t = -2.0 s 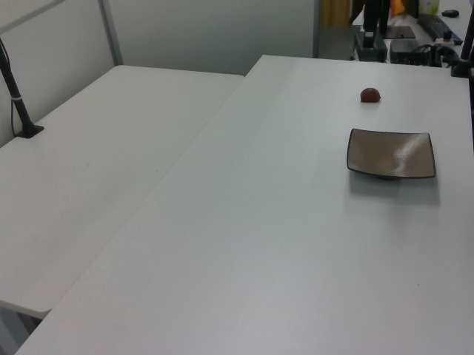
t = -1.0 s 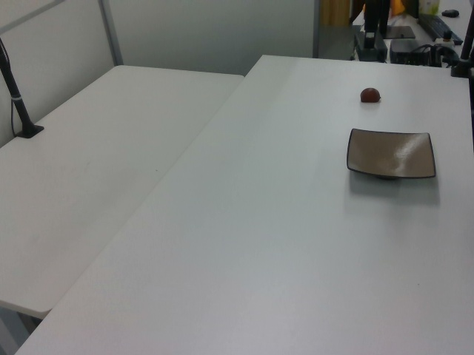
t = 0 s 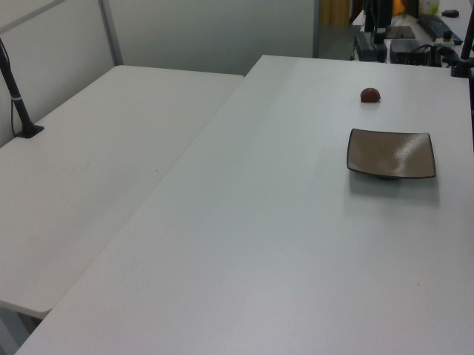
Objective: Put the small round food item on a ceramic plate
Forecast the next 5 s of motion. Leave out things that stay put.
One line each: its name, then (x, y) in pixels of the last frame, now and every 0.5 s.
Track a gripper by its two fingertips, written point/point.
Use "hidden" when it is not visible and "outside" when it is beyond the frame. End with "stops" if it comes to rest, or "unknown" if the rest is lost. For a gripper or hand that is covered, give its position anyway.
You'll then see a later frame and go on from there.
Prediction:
small round reddish-brown food item: (370, 95) (370, 95) (370, 95) (370, 95) (370, 95) (370, 95) (370, 95) (370, 97) (372, 96) (380, 77) (388, 51)
gripper: (368, 32)/(376, 43) (370, 30)/(373, 41) (362, 35)/(362, 46) (357, 45)/(357, 57) (360, 61)/(359, 74) (362, 75)/(360, 88) (367, 89)/(365, 102) (366, 98)/(365, 106) (367, 98)/(366, 103) (374, 80)/(373, 84) (381, 54)/(381, 57)

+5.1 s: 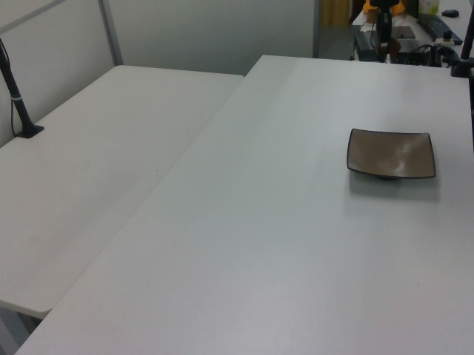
small round reddish-brown food item: (389, 48) (402, 58) (412, 89) (404, 122) (396, 138) (390, 150) (387, 155) stops
gripper: (382, 52)/(383, 55) (393, 63)/(395, 67) (405, 96)/(407, 100) (397, 126)/(398, 131) (388, 142)/(389, 148) (382, 151)/(382, 157) (381, 148)/(380, 161) (365, 113)/(362, 127) (366, 57)/(359, 69) (371, 32)/(363, 43) (353, 34)/(349, 45)

